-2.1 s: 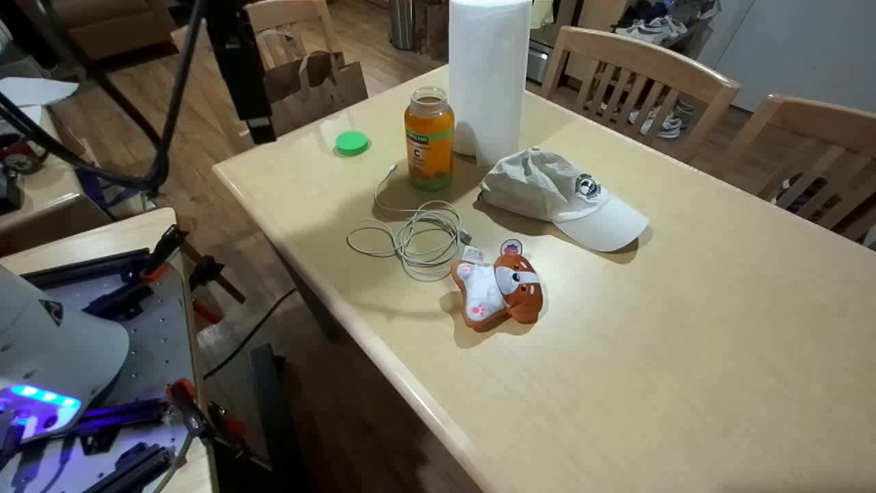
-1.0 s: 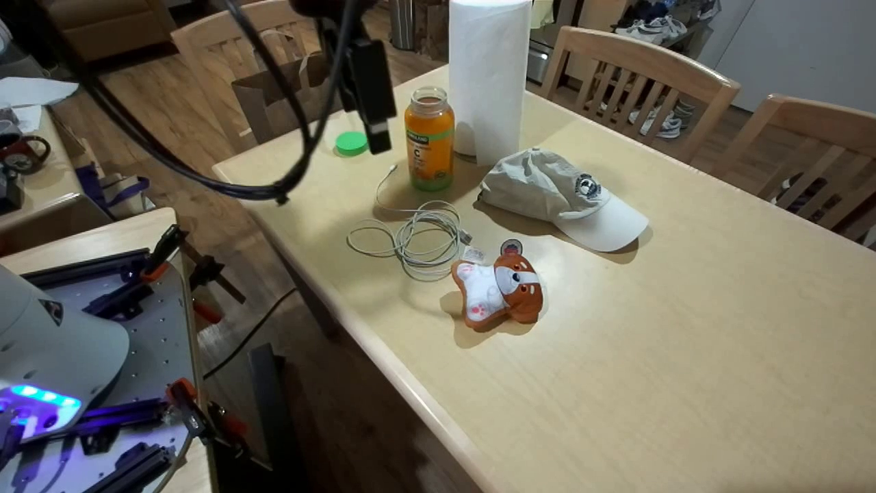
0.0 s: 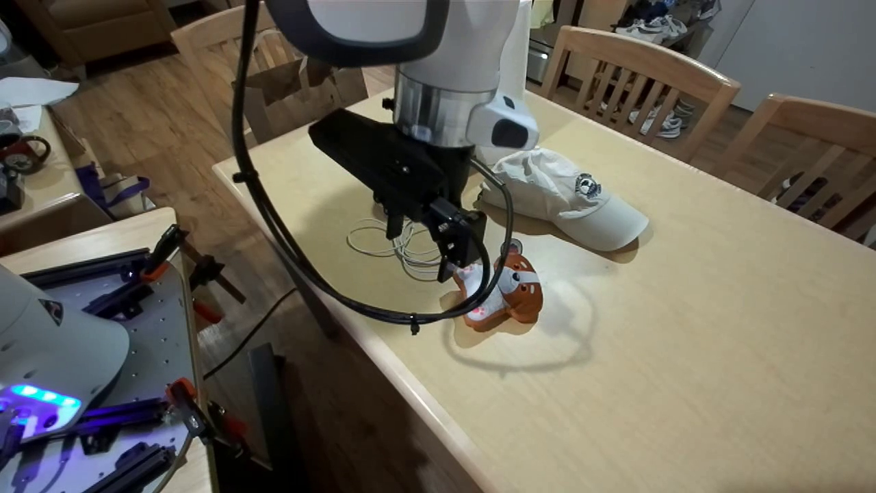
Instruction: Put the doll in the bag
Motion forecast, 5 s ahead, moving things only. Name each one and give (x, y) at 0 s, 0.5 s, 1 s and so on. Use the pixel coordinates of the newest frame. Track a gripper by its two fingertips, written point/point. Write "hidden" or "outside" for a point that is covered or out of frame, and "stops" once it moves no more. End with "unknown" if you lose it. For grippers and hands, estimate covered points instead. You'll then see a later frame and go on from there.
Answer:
brown and white plush dog doll: (498, 288) (498, 288) (498, 288) (498, 288) (498, 288) (498, 288) (498, 291) (499, 290) (502, 279) (493, 168) (466, 112)
gripper: (442, 278)/(396, 239) (474, 255)/(419, 230) (499, 253)/(454, 225) (501, 265)/(461, 232) (492, 289)/(462, 245) (488, 294)/(461, 249) (495, 302)/(464, 259) (488, 309)/(465, 282) (491, 284)/(483, 278) (483, 182)/(479, 181) (448, 142)/(444, 142)

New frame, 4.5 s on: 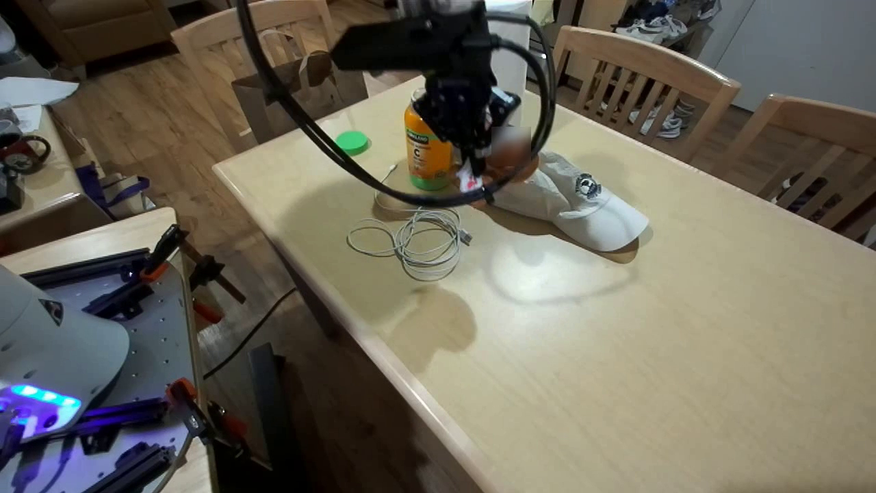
brown and white plush dog doll: (493, 160) (464, 109) (435, 57) (410, 18) (380, 11) (340, 12) (317, 10) (300, 15) (297, 31) (293, 47) hidden
gripper: (479, 174)/(475, 173) (450, 139)/(446, 139) (447, 52)/(443, 53) (397, 5)/(393, 7) (377, 10)/(373, 11) (342, 27)/(339, 28) (333, 25)/(330, 27) (301, 16)/(299, 18) (285, 43)/(284, 44) (297, 52)/(296, 53) (317, 59)/(316, 61)

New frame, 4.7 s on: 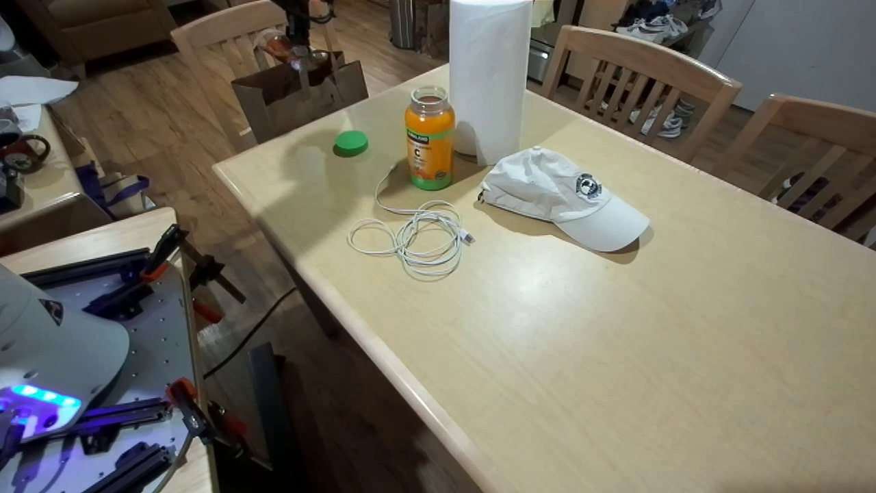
gripper: (307, 53)/(307, 54) (323, 59)/(321, 66) (330, 47)/(322, 66) (354, 8)/(343, 35) outside/(366, 6) outside outside outside outside outside (432, 22)/(410, 41)

